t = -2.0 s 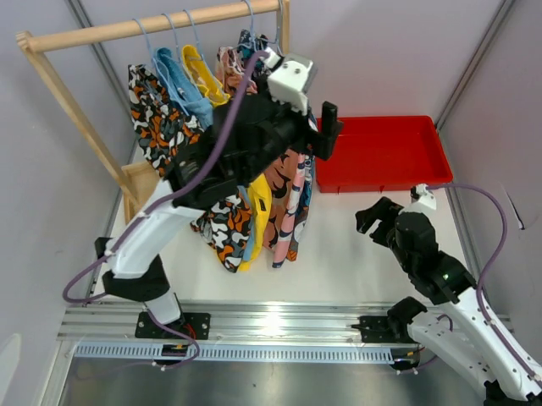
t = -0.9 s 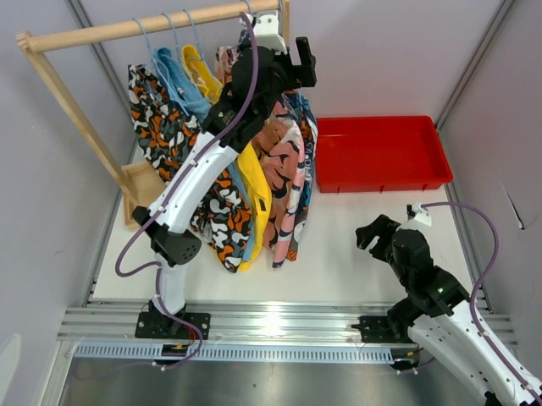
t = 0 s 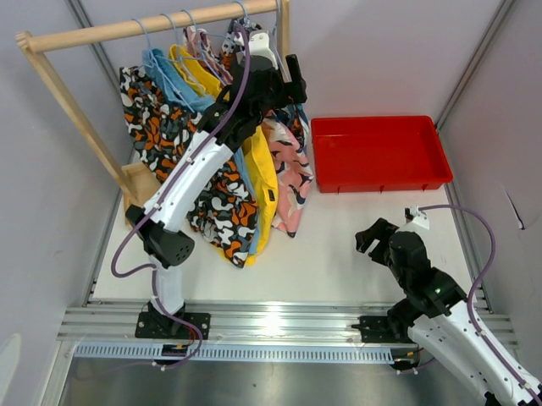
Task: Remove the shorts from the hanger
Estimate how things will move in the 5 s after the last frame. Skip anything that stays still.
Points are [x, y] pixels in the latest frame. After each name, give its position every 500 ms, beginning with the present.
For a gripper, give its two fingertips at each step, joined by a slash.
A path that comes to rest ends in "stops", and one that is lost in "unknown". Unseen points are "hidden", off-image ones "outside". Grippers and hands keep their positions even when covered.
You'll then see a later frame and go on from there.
teal and orange patterned shorts: [276, 118] [278, 118] [279, 117] [276, 112] [273, 126] [273, 127] [251, 171] [248, 198] [254, 214] [264, 203] [278, 206]
pink patterned shorts: [261, 135] [261, 135] [264, 135] [264, 131] [263, 147] [252, 152] [242, 152] [244, 151] [257, 146] stops
yellow shorts: [237, 152] [237, 152] [237, 152] [239, 152] [241, 156] [228, 159] [213, 157] [214, 158] [232, 154] stops
light blue wire hanger: [274, 54] [274, 54] [274, 54] [273, 49] [273, 51] [271, 71] [243, 152] [236, 170] [233, 173] [246, 170] [257, 169]
light blue wire hanger: [235, 54] [235, 54] [235, 54] [235, 54] [241, 63] [241, 66] [236, 68] [236, 67] [242, 66] stops
robot's left gripper: [270, 89]/[302, 84] [283, 82]/[314, 76] [293, 73]/[311, 68] [297, 74]/[297, 74] [281, 75]/[281, 75] [278, 99]/[278, 99] [249, 178]/[249, 178] [230, 202]/[230, 202] [222, 219]/[222, 219] [222, 225]/[222, 225] [225, 226]/[225, 226]
robot's right gripper: [357, 235]/[378, 243] [357, 236]/[378, 244] [357, 236]/[378, 245] [357, 236]/[378, 245] [357, 236]/[378, 244] [361, 222]/[383, 231] [350, 206]/[376, 211] [335, 160]/[362, 148] [308, 148]/[333, 136] [330, 124]/[330, 124] [382, 108]/[382, 108]

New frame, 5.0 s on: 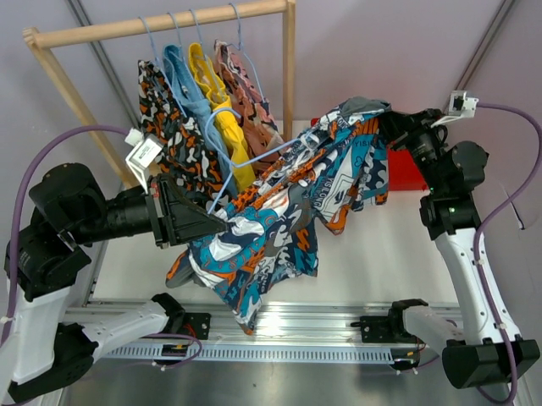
teal and orange patterned shorts: [279, 207] [296, 199] [288, 236] [284, 245] [268, 246] [255, 250] [256, 246] [281, 221] [382, 172] [404, 110] [398, 113]
light blue wire hanger: [258, 169] [216, 148] [227, 144] [230, 119] [276, 99] [261, 96] [219, 83] [213, 158] [216, 233] [222, 249] [225, 225]
robot's left gripper: [225, 226]/[225, 226] [224, 227]/[224, 227] [249, 205]/[249, 205] [253, 171]/[253, 171] [248, 134]/[248, 134] [243, 133]/[243, 133] [215, 91]/[215, 91] [200, 175]/[200, 175] [175, 256]/[175, 256] [205, 260]/[205, 260] [220, 238]/[220, 238]
robot's right gripper: [381, 108]/[381, 108] [380, 101]/[380, 101] [309, 185]/[309, 185] [282, 239]/[282, 239] [274, 292]/[274, 292] [258, 305]/[258, 305] [213, 320]/[213, 320] [313, 149]/[313, 149] [421, 47]/[421, 47] outside outside

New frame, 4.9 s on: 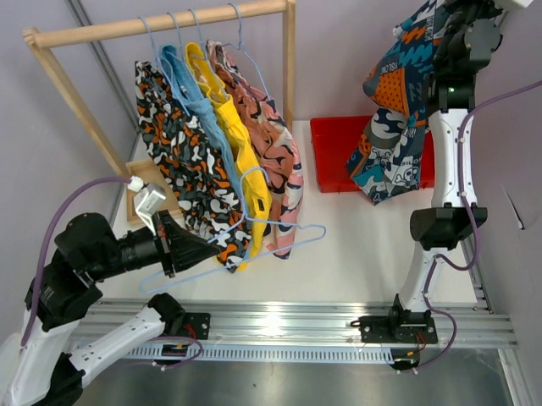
teal and orange patterned shorts: [400, 108] [388, 136] stops
light blue wire hanger: [239, 237] [161, 167] [116, 140] [117, 132] [139, 107] [128, 104] [116, 102] [107, 94] [108, 97] [111, 100] [106, 100]
robot's left gripper: [220, 246]/[220, 246] [157, 173]/[157, 173] [94, 153]/[94, 153] [140, 146]/[140, 146] [155, 111]/[155, 111] [109, 100]/[109, 100] [122, 105]/[124, 104] [107, 129]/[148, 120] [200, 100]/[238, 101] [255, 98]/[288, 99] [259, 95]/[292, 93]
robot's right gripper: outside [398, 84]/[422, 97] [376, 128]/[402, 144] [362, 156]/[387, 169] [355, 175]/[382, 186] [337, 184]/[365, 192] [330, 189]/[359, 195] [336, 190]/[365, 197] [344, 174]/[375, 183] [353, 184]/[383, 194] [362, 190]/[392, 200]

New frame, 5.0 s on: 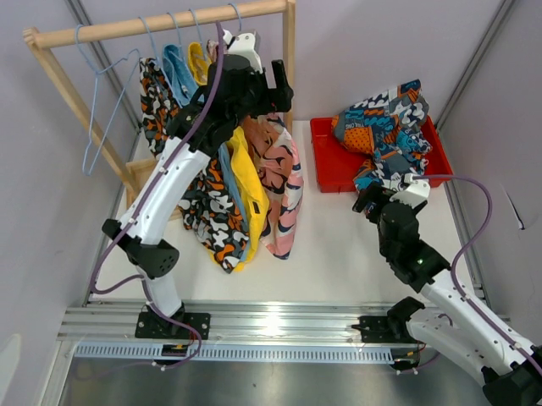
pink patterned shorts: [266, 151] [268, 140] [250, 148] [238, 165] [243, 202] [250, 212] [283, 198] [327, 185] [346, 169] [369, 153] [391, 137]
yellow shorts: [235, 157] [235, 157] [222, 159] [217, 157] [222, 154] [228, 155] [232, 156] [232, 159] stops
light blue wire hanger: [106, 100] [110, 100] [108, 100] [109, 97] [113, 95] [116, 96] stops
light blue wire hanger: [244, 66] [262, 55] [243, 63] [236, 89] [250, 150] [250, 155] [265, 150] [249, 117] [248, 109] [254, 115] [259, 121]
robot's left gripper: [259, 94]/[291, 92] [275, 89]/[275, 89] [241, 83]/[241, 83] [229, 118]/[229, 118] [212, 188]/[212, 188] [212, 196]/[212, 196] [224, 190]/[224, 190] [236, 191]/[236, 191] [235, 182]/[235, 182] [218, 168]/[218, 168] [238, 174]/[238, 174]
robot's right gripper: [363, 190]/[393, 200] [367, 194]/[396, 205] [362, 192]/[392, 202] [355, 183]/[386, 186] [334, 157]/[364, 141] [330, 147]/[331, 146] [385, 121]/[385, 121] [420, 91]/[420, 91] [373, 116]/[373, 116] [397, 104]/[397, 104] [446, 1]/[446, 1]

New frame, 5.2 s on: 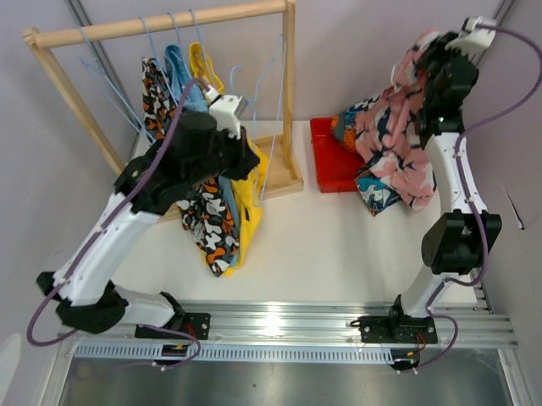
pink patterned shorts: [400, 131] [397, 147] [401, 154] stops
yellow shorts: [235, 161] [235, 161] [235, 161] [235, 161] [235, 161] [235, 161] [237, 161] [233, 161] [210, 163] [201, 189] [223, 227]
light blue wire hanger: [261, 123] [254, 77] [238, 64] [239, 68] [236, 70] [239, 72] [246, 72] [244, 72] stops
light blue wire hanger: [207, 73] [207, 73] [207, 73] [207, 73] [207, 73] [207, 73] [207, 73] [203, 75] [179, 89] [183, 130] [216, 182]
robot's left gripper: [257, 159]/[257, 159] [261, 99]/[261, 99] [250, 78]/[250, 78] [248, 92]/[260, 90] [212, 91]/[245, 91] [204, 88]/[237, 87] [205, 87]/[235, 83] [225, 84]/[225, 84] [204, 83]/[204, 83] [168, 156]/[168, 156] [209, 209]/[209, 209]
robot's right gripper: [437, 33]/[437, 33] [410, 124]/[425, 133] [397, 156]/[411, 162] [384, 161]/[408, 171] [380, 164]/[405, 174] [384, 167]/[410, 177] [385, 172]/[412, 182] [384, 178]/[411, 187] [381, 174]/[409, 182] [367, 147]/[394, 139] [309, 180]/[331, 161]

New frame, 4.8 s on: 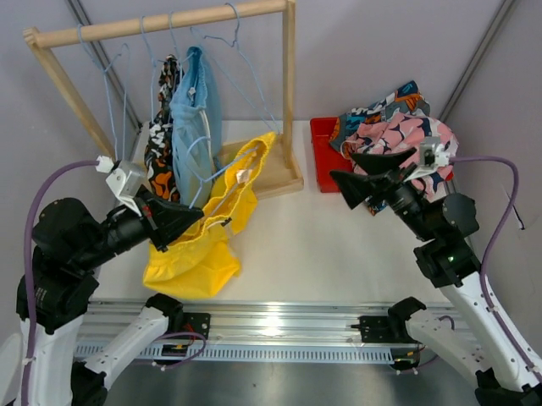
yellow shorts: [207, 228] [249, 224] [252, 221] [248, 214] [313, 171] [294, 231] [368, 145] [400, 130] [398, 152] stops
light blue wire hanger: [240, 72] [246, 72] [235, 72] [239, 72] [239, 72] [237, 72] [237, 72] [235, 72] [207, 76] [201, 78] [201, 78]
light blue wire hanger: [212, 182] [224, 182] [225, 186] [227, 180] [190, 131] [183, 136] [209, 148] [240, 117] [215, 80] [208, 80] [217, 80]
robot's left gripper: [204, 209]/[204, 209] [211, 209]/[211, 209] [210, 214]/[210, 214] [213, 211]/[213, 211] [221, 205]/[221, 205] [216, 180]/[216, 180] [227, 189]/[227, 189] [256, 149]/[256, 149] [232, 101]/[232, 101] [219, 92]/[219, 92] [228, 86]/[228, 86]
robot's right gripper: [332, 168]/[353, 153] [300, 178]/[327, 159] [303, 156]/[330, 140] [321, 132]/[321, 132] [383, 65]/[383, 65] [309, 162]/[309, 162] [432, 20]/[432, 20] [426, 39]/[427, 39] [405, 108]/[407, 109] [384, 136]/[385, 136] [387, 142]/[388, 142]

